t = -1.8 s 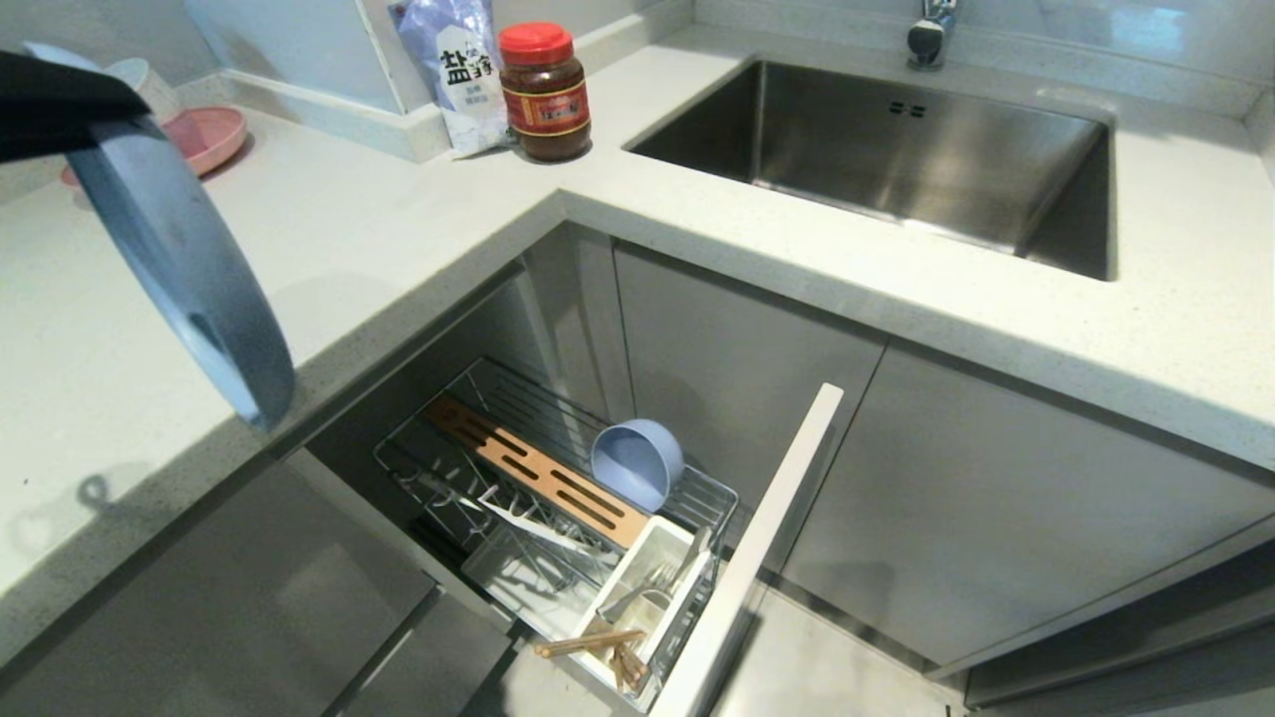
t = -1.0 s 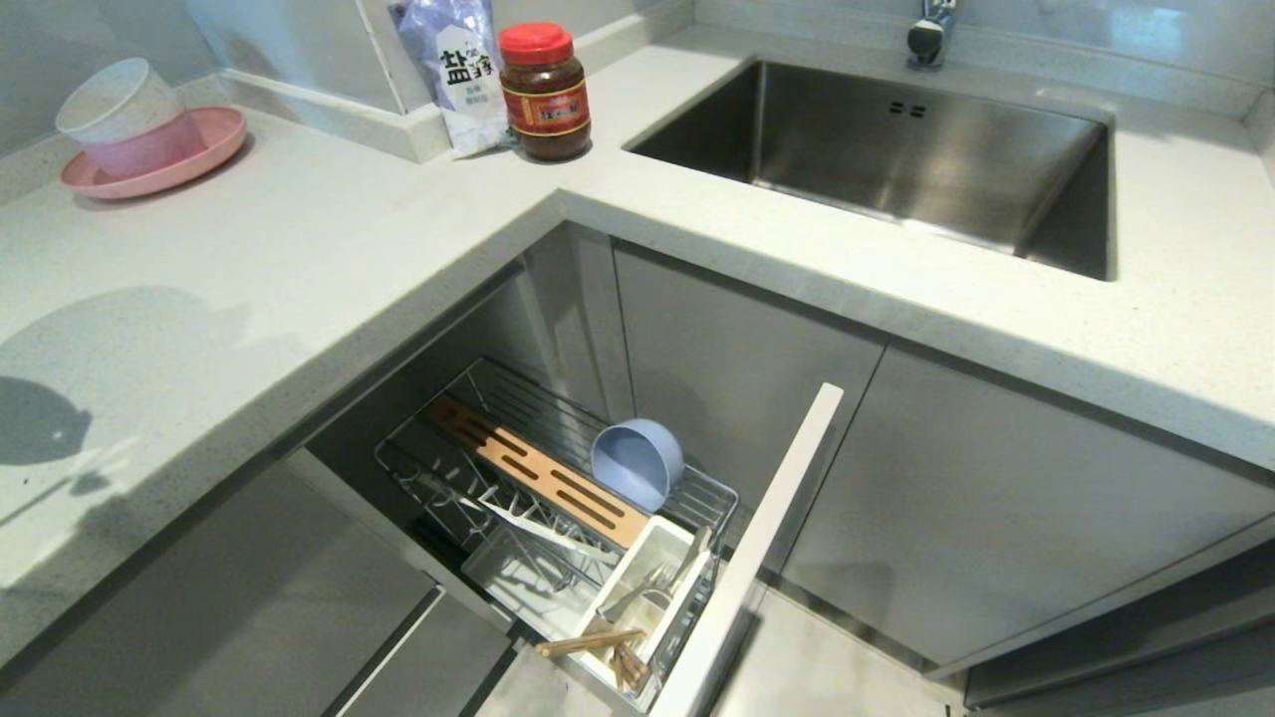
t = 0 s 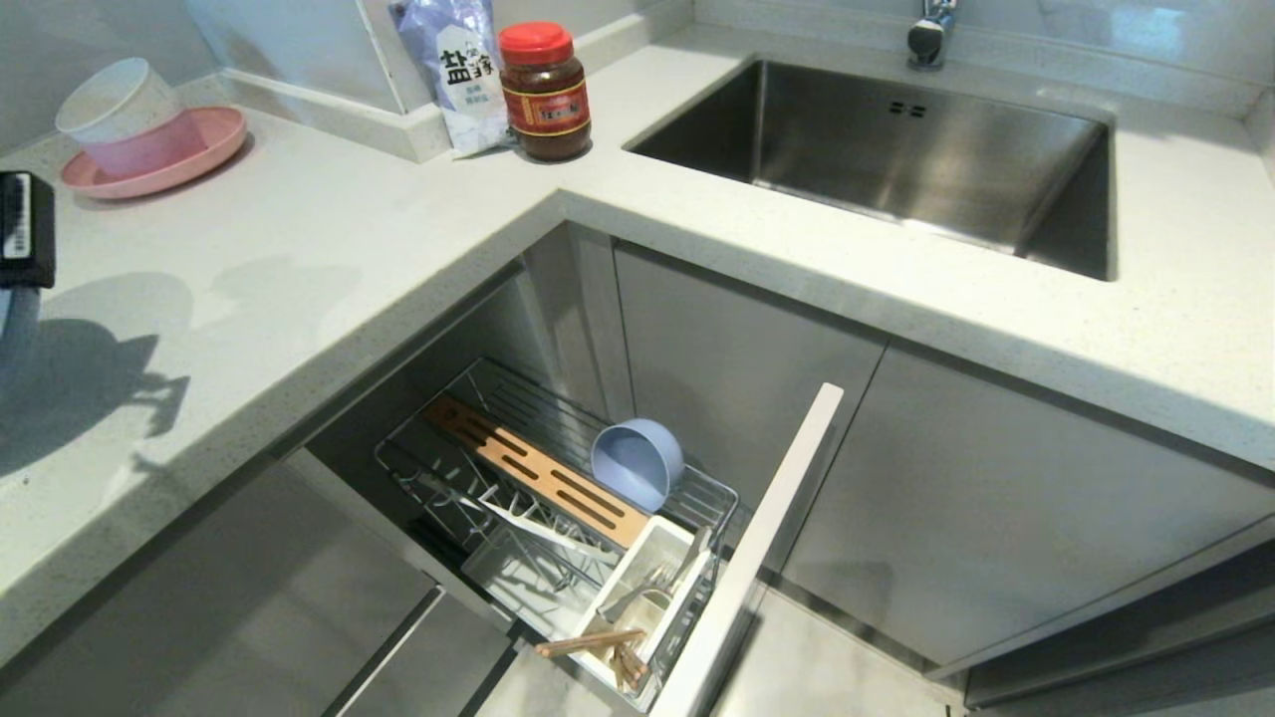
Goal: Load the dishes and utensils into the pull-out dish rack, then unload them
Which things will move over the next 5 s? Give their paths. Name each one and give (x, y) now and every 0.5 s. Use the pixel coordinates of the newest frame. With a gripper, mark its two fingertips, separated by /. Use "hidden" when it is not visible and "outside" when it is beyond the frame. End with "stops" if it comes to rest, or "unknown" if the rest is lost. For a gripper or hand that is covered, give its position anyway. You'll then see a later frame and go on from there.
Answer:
blue plate: (2, 339) (4, 294) (42, 304) (81, 316) (96, 323) stops
robot's left gripper: (39, 274)/(42, 274) (104, 282)/(106, 282) (168, 298)/(171, 298) (207, 308)/(209, 309) (177, 288)/(249, 306) (92, 231)/(234, 234) (120, 169)/(184, 127) (293, 159)/(295, 157) (480, 294)/(482, 292) (564, 385)/(571, 381) (574, 452)/(633, 421)

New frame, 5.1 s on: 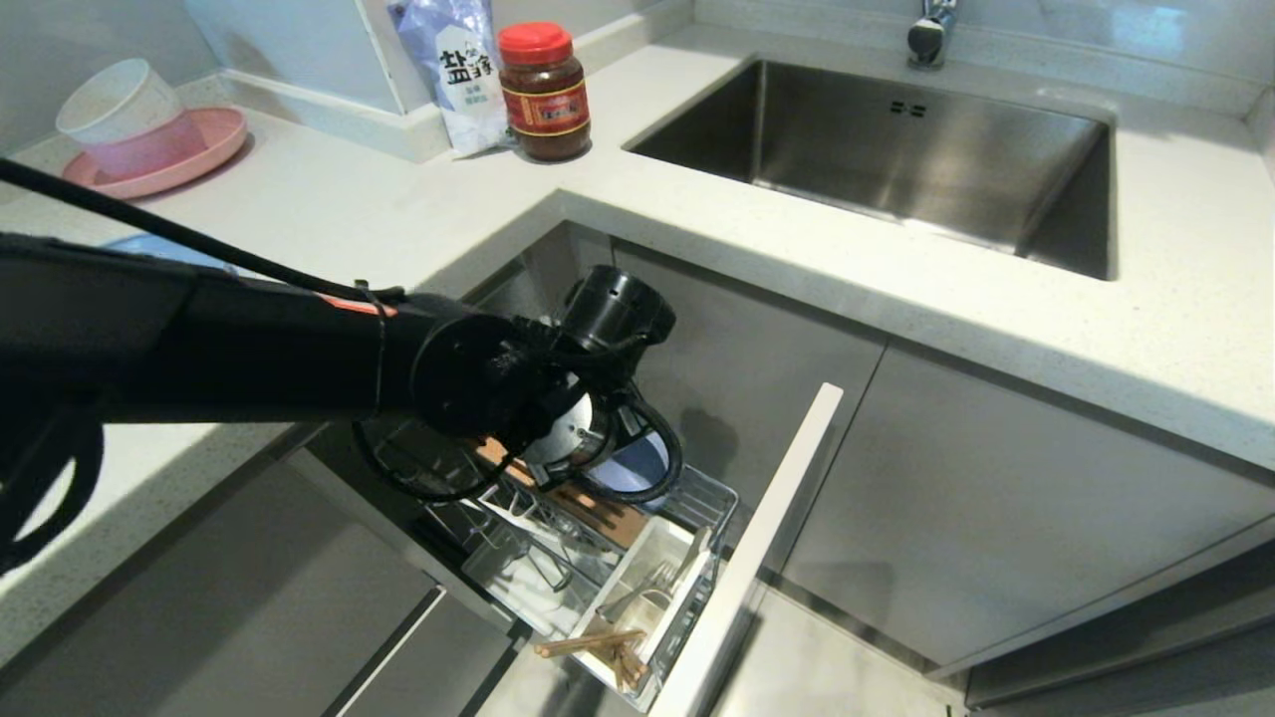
blue bowl: (635, 464) (635, 464) (635, 464) (635, 464) (615, 450) (599, 440) (588, 411) (564, 346) (410, 215) (166, 144) hidden
robot's left gripper: (579, 456)/(641, 423) (606, 461)/(675, 421) (619, 452)/(689, 412) (633, 447)/(673, 425) (651, 435)/(656, 432) (649, 418)/(650, 417) (638, 380)/(639, 379) (628, 303)/(629, 302) (482, 134)/(483, 132) (198, 28)/(199, 26) outside

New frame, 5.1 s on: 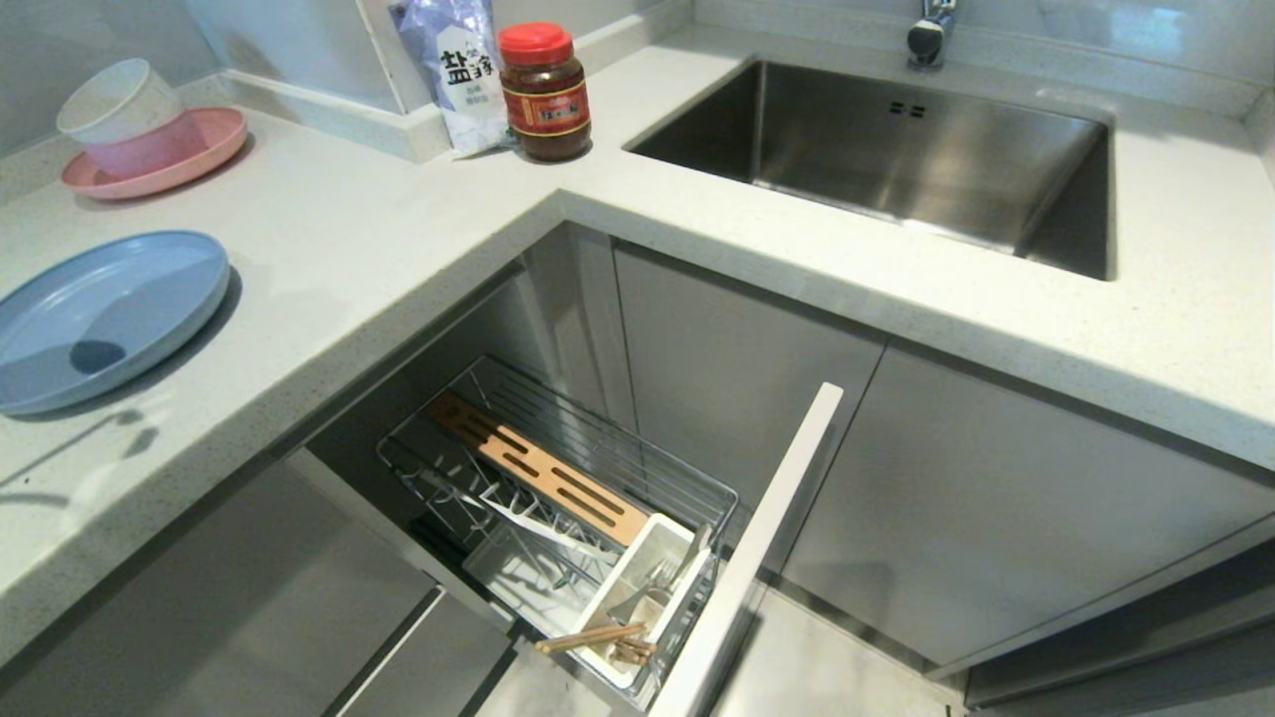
blue bowl: hidden (0, 255) (0, 314) (5, 324) (20, 323) (37, 322) (52, 321) stops
robot's left gripper: outside outside (25, 282)/(28, 282) (54, 292)/(57, 292) (83, 305)/(86, 305) (85, 314)/(97, 313) (25, 316)/(145, 305) outside/(91, 259) outside outside (163, 15)/(164, 12)

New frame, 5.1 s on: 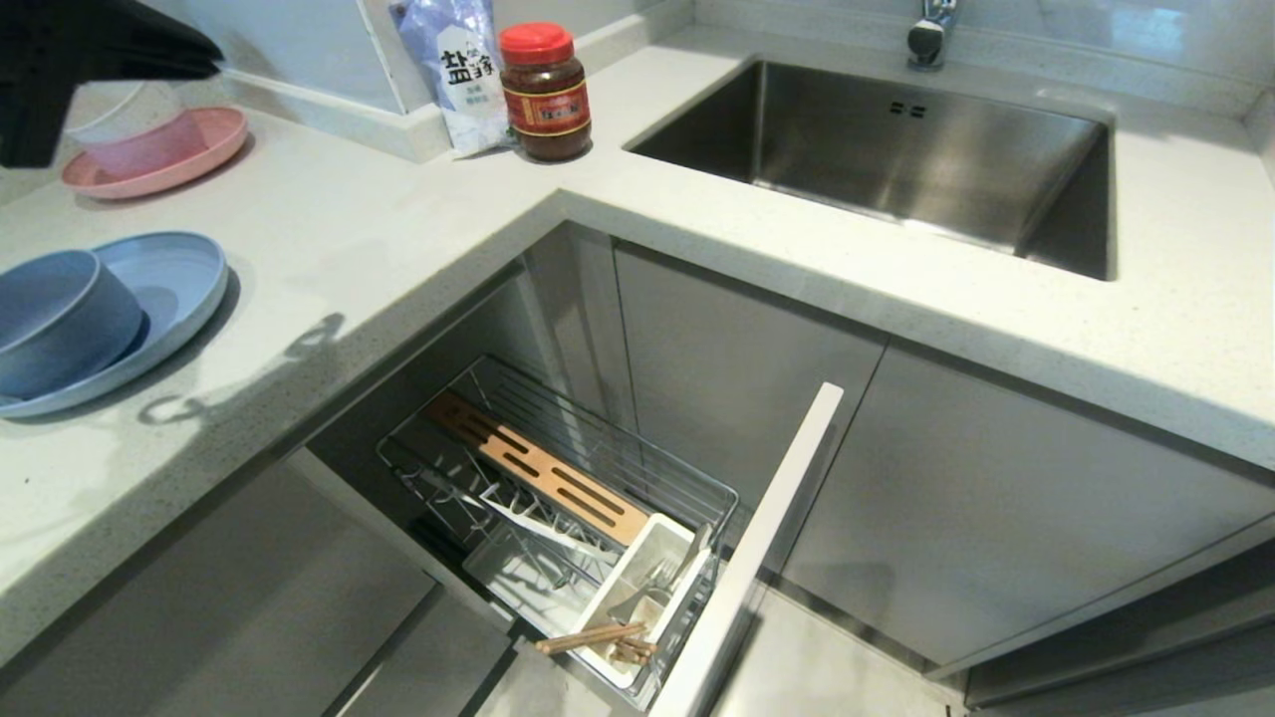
robot's left gripper: (215, 46)/(217, 44) (471, 299)/(472, 297) (547, 486)/(548, 484) (605, 585)/(607, 584) (613, 610)/(614, 608) (608, 613)/(613, 609) (581, 628)/(646, 585) (593, 624)/(673, 567) (600, 632)/(685, 571) (598, 636)/(686, 572) (617, 623)/(666, 588)

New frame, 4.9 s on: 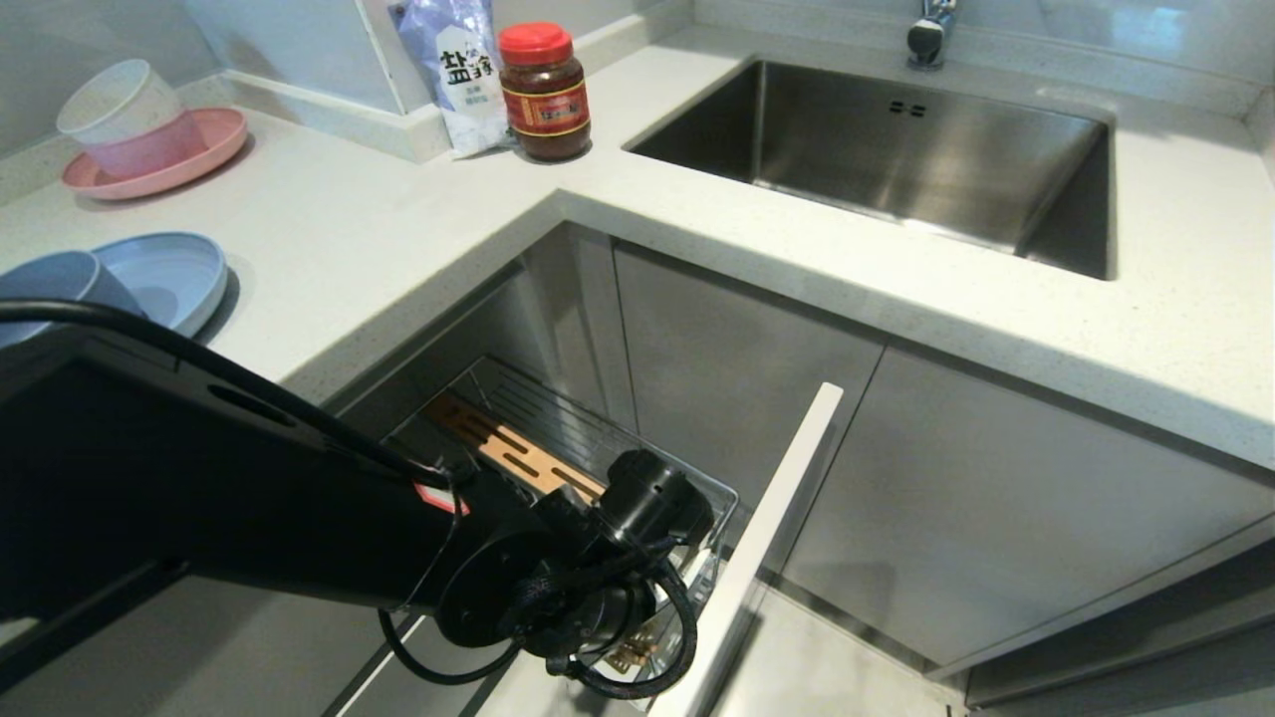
metal fork: hidden hidden hidden hidden (619, 553) (574, 487) (528, 420) (376, 257) hidden hidden hidden
robot's left gripper: (610, 628)/(673, 583) (641, 606)/(644, 604) (641, 604)/(643, 602) (633, 569)/(635, 567) (621, 548)/(624, 546) (582, 502)/(585, 500) (511, 417)/(514, 415) (324, 257)/(327, 254) (32, 122)/(35, 118) outside outside

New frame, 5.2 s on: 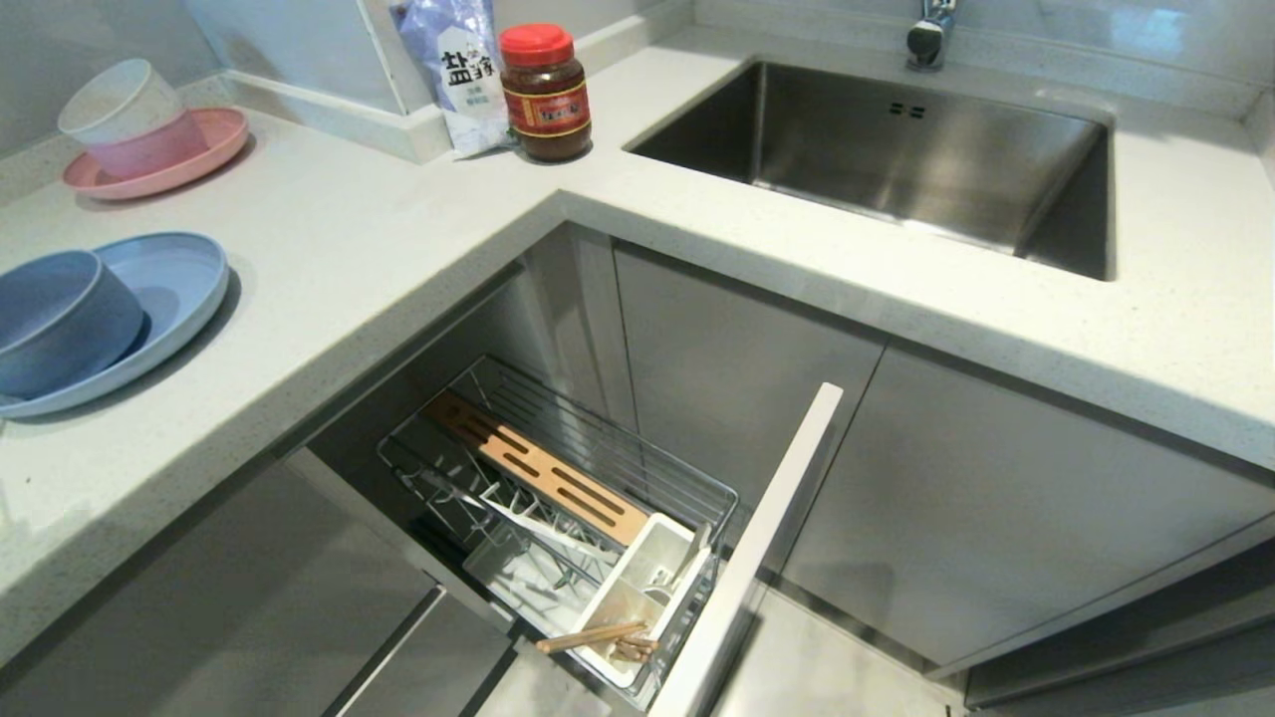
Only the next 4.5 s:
blue bowl: (54, 321) (54, 321) (54, 321) (55, 320) (72, 314) (85, 311) stops

